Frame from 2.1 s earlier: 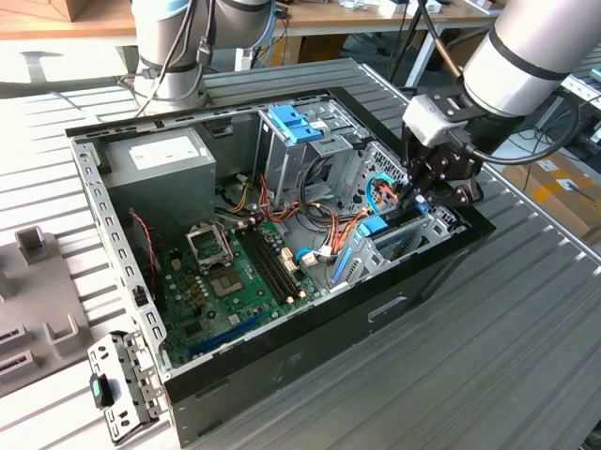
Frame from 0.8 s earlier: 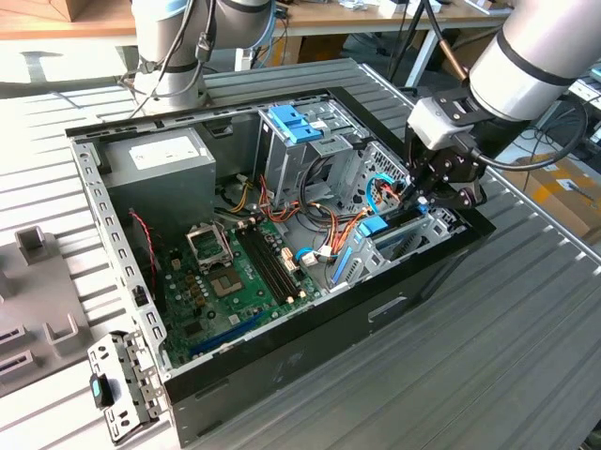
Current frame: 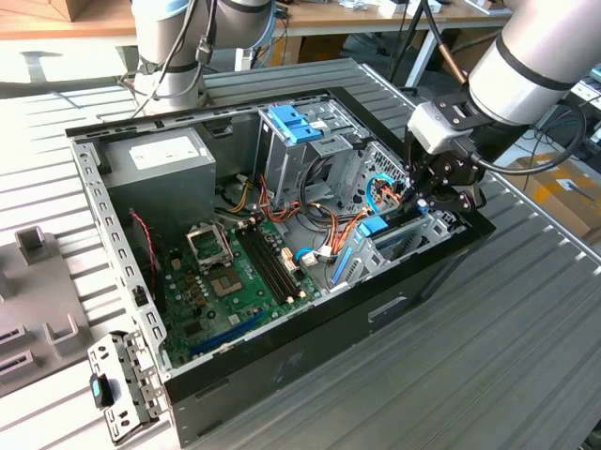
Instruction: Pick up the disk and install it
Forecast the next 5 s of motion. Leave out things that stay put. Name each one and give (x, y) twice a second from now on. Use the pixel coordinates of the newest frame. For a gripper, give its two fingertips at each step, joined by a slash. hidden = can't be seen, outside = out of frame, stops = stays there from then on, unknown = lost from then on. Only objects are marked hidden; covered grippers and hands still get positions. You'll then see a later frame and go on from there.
gripper: (409, 200)/(412, 205) (408, 202)/(411, 206) (409, 204)/(412, 209) (409, 205)/(412, 209) (409, 205)/(412, 210) (405, 199)/(416, 216) (407, 196)/(419, 212) (411, 189)/(423, 205) (413, 187)/(424, 203) (414, 189)/(423, 201) (418, 195)/(419, 195)

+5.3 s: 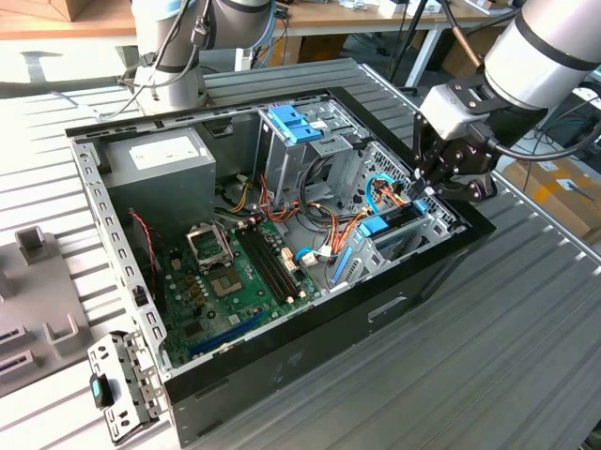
gripper: (418, 195)/(419, 195) (418, 195)/(419, 195) (418, 196)/(418, 196) (416, 198)/(416, 198) (414, 201)/(414, 201) (411, 205)/(412, 205) (411, 205)/(412, 205) (428, 189)/(428, 190) (428, 189)/(428, 190) (428, 189)/(428, 190) (423, 182)/(434, 197)

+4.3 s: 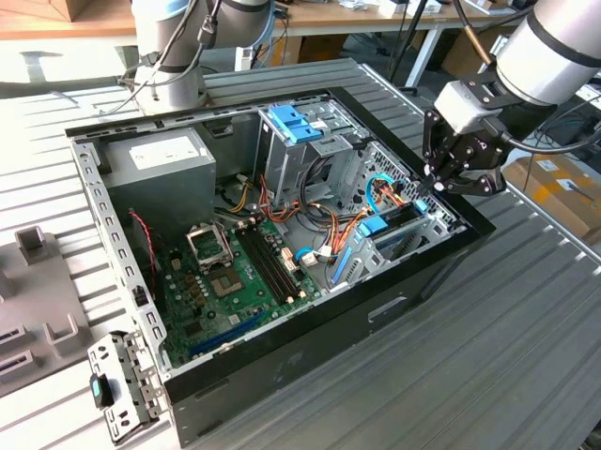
gripper: (428, 189)/(428, 190) (424, 184)/(432, 195) (421, 180)/(435, 199) (423, 177)/(437, 197) (423, 177)/(437, 197) (418, 176)/(432, 195) (411, 170)/(424, 189) (404, 169)/(418, 189) (399, 171)/(413, 190) (397, 172)/(411, 192) (392, 175)/(405, 194)

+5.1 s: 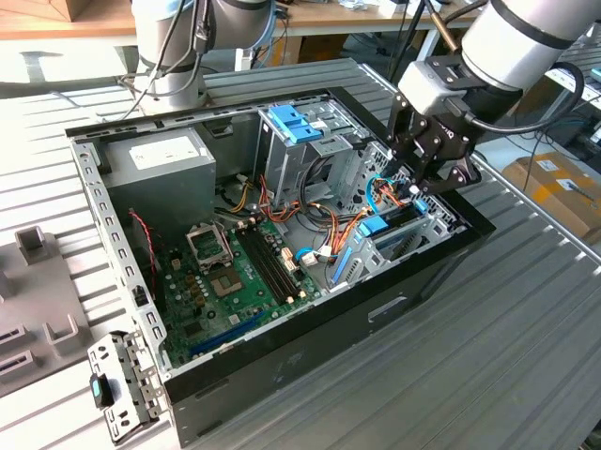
gripper: (391, 175)/(404, 195) (394, 179)/(408, 198) (394, 181)/(408, 200) (394, 182)/(407, 201) (397, 188)/(403, 196) (399, 190)/(401, 194) (399, 190)/(401, 194) (400, 192)/(403, 196) (403, 195)/(405, 199) (403, 199)/(406, 202) (405, 203)/(408, 206)

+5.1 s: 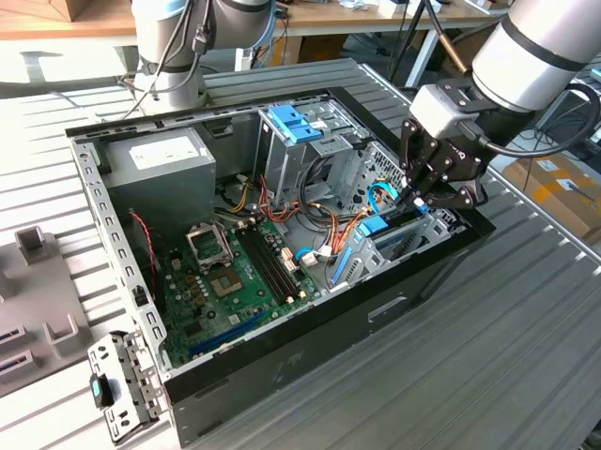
gripper: (405, 203)/(408, 207) (406, 203)/(408, 207) (405, 204)/(408, 208) (401, 200)/(403, 203) (400, 200)/(402, 204) (399, 202)/(401, 206) (398, 203)/(400, 207) (397, 204)/(399, 208) (396, 206)/(398, 210) (395, 210)/(398, 214) (395, 212)/(398, 216)

